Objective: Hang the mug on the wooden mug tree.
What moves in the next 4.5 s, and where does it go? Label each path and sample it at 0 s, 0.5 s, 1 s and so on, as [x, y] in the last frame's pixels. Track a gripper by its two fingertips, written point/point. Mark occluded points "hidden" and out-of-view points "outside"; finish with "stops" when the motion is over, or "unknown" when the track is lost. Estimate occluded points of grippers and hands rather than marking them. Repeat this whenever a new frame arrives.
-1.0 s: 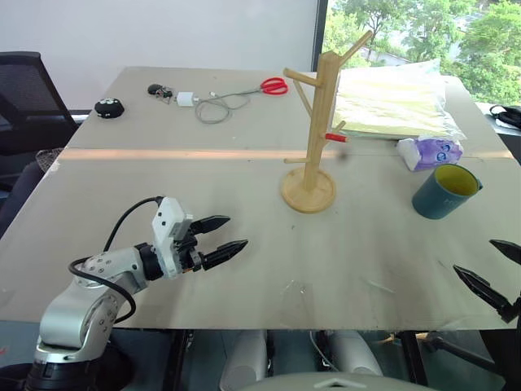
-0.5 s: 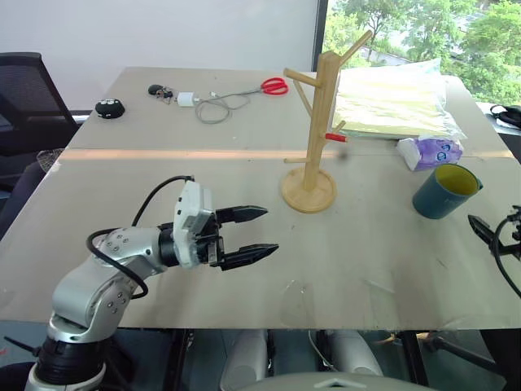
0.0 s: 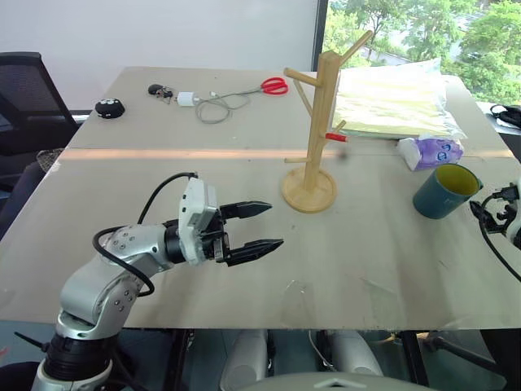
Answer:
teal mug with yellow interior: [446, 191] [437, 188] [427, 185] [414, 182] [407, 181] [401, 179] [358, 166] [323, 161] [316, 172] [326, 172]
left gripper: [272, 206]/[283, 241] [270, 208]/[282, 243] [268, 210]/[281, 245] [268, 211]/[281, 245] [266, 208]/[279, 243] [265, 206]/[278, 240] [237, 206]/[250, 240] [227, 206]/[241, 239] [227, 203]/[243, 234] [220, 216]/[237, 241]
right gripper: [486, 194]/[470, 201] [469, 187]/[459, 194] [451, 182]/[443, 189] [433, 178]/[426, 186] [427, 176]/[421, 184] [421, 174]/[416, 182] [377, 145]/[375, 154] [341, 136]/[340, 145] [342, 158]/[336, 168] [409, 193]/[384, 225]

